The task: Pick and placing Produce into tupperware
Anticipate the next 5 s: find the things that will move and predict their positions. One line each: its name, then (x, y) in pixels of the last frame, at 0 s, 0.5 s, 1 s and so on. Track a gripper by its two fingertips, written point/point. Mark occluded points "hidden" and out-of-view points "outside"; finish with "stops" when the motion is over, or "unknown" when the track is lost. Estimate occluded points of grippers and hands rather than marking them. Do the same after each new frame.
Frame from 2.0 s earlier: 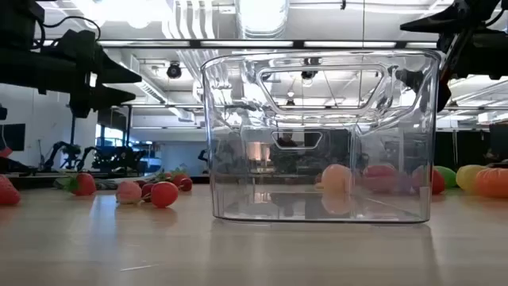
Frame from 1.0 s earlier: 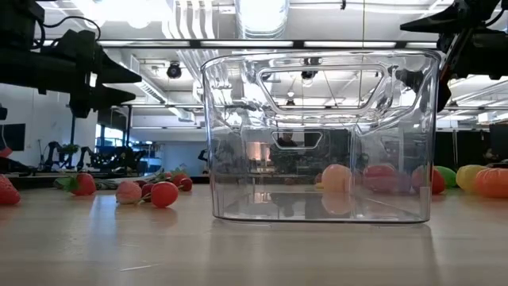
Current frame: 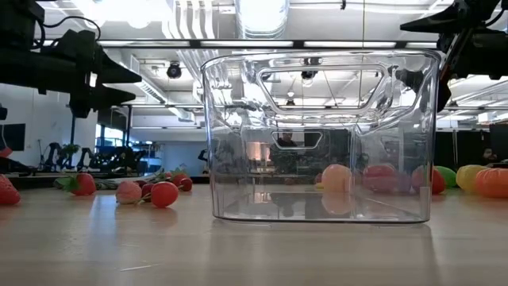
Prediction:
robot's left gripper: (135, 101)/(142, 88) (135, 101)/(142, 88) (135, 101)/(142, 88) (135, 101)/(142, 88) (135, 101)/(142, 87) (135, 100)/(142, 77) stops
robot's right gripper: (398, 31)/(386, 73) (398, 31)/(386, 73) (388, 41)/(385, 80) (393, 25)/(388, 64) outside (392, 38)/(423, 45) (393, 90)/(416, 87) (409, 111)/(421, 107) (419, 144)/(434, 136) (427, 160)/(443, 155) (420, 158)/(439, 152)

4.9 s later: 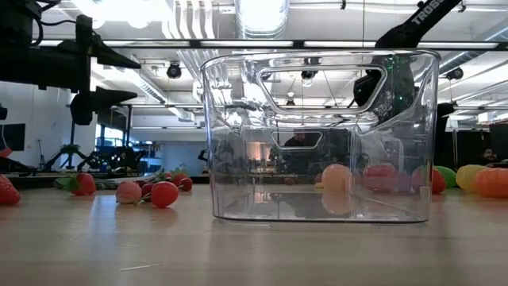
light green toy fruit: (441, 177) (441, 177) (441, 177) (436, 177) (431, 176) (427, 174) (381, 134) (328, 94) (287, 168) (286, 176) (294, 177)
robot's left gripper: (137, 100)/(142, 76) (136, 100)/(142, 77) (138, 99)/(143, 74) (139, 97)/(142, 71) (140, 97)/(142, 71) (140, 97)/(142, 71) (140, 97)/(142, 71) (140, 97)/(142, 70) (140, 96)/(142, 69) (136, 67)/(132, 38) (45, 72)/(30, 48)
robot's right gripper: (420, 157)/(439, 151) (415, 169)/(439, 161) (428, 176)/(448, 165) (440, 186)/(459, 176) (417, 183)/(436, 175) (417, 185)/(433, 179) (367, 145)/(385, 148) (297, 68)/(317, 88) (268, 71)/(302, 96) (270, 13)/(300, 39) (325, 6)/(348, 27)

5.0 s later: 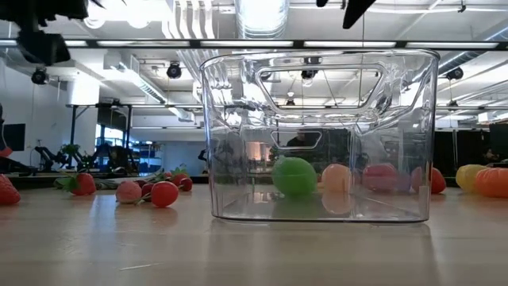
robot's left gripper: (45, 72)/(30, 48) outside outside outside outside outside outside outside outside outside (38, 141)/outside
robot's right gripper: (325, 6)/(348, 27) (358, 11)/(377, 29) (354, 19)/(370, 36) (346, 24)/(363, 41) (345, 23)/(363, 40) (343, 23)/(361, 40) (344, 24)/(361, 40) (347, 25)/(362, 40) (355, 24)/(368, 39) (359, 25)/(371, 39) (360, 25)/(372, 39)

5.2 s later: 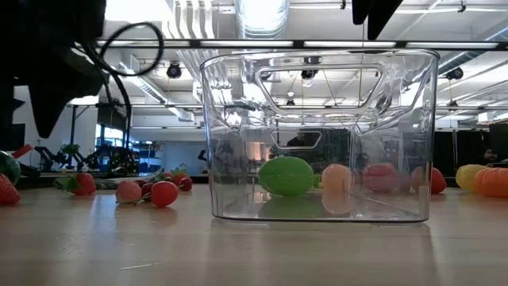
striped toy watermelon: (3, 169) (2, 169) (1, 170) (1, 170) (2, 170) (2, 171) (1, 171) (0, 171) (62, 133) (243, 30) (272, 93)
robot's left gripper: (46, 135)/(10, 147) (114, 89)/(95, 75) (59, 87)/(51, 74) (20, 121)/outside (12, 145)/outside outside outside outside (96, 129)/(73, 130) (248, 44)/(248, 22) (271, 98)/(279, 82)
robot's right gripper: (360, 25)/(372, 39) (360, 24)/(372, 39) (360, 24)/(372, 39) (359, 24)/(373, 39) (358, 24)/(374, 39) (358, 24)/(374, 39) (358, 24)/(374, 39) (359, 24)/(373, 39) (357, 23)/(373, 37) outside outside/(428, 18)

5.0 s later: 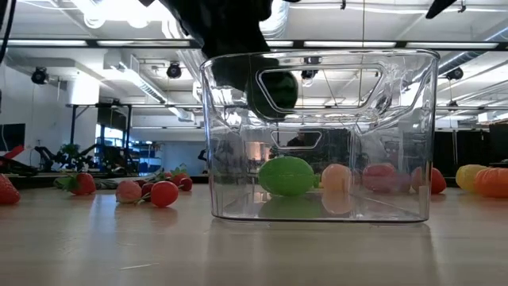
light green toy fruit: (287, 176) (317, 167) (333, 174) (339, 175) hidden hidden hidden hidden hidden hidden hidden
striped toy watermelon: (272, 93) (270, 169) (319, 169) (325, 170) (341, 171) (348, 172) stops
orange toy tangerine: (495, 183) (495, 183) (495, 183) (495, 183) (495, 183) (495, 183) (498, 183) (502, 183) (505, 184) (501, 184) (476, 172)
robot's left gripper: (271, 98)/(279, 82) (266, 106)/(284, 80) (191, 84)/(198, 59) (117, 82)/(111, 64) (101, 98)/(94, 85) (100, 104)/(91, 93) (126, 100)/(124, 97) (130, 99)/(128, 97) stops
robot's right gripper: outside/(428, 18) (401, 1)/(430, 21) (418, 6)/(446, 26) (452, 69)/(472, 71) (485, 131)/outside (464, 150)/outside (470, 165)/outside (489, 186)/outside (486, 191)/outside (487, 194)/outside (447, 173)/(493, 170)

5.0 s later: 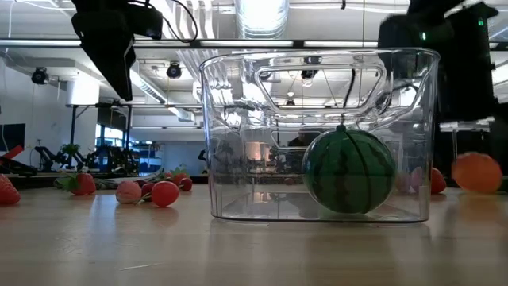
orange toy tangerine: (476, 172) (368, 76) (311, 155) (291, 181) stops
red toy strawberry: (4, 191) (4, 191) (4, 191) (4, 191) (4, 191) (4, 191) (4, 191) (4, 191) (5, 191) (13, 183) (54, 153)
robot's left gripper: (131, 99)/(128, 97) (133, 98)/(130, 96) (125, 100)/(124, 93) (76, 115)/(87, 109) (39, 148)/(38, 140) (4, 169)/(15, 156) outside outside outside outside (106, 119)/(106, 108)
robot's right gripper: (447, 173)/(493, 170) (333, 60)/(363, 76) (288, 63)/(324, 84) outside/(322, 29) outside/(320, 1) (319, 2)/(337, 16) (312, 13)/(329, 26) (310, 16)/(327, 29) (311, 17)/(327, 28) (311, 17)/(327, 28) (311, 9)/(327, 21)

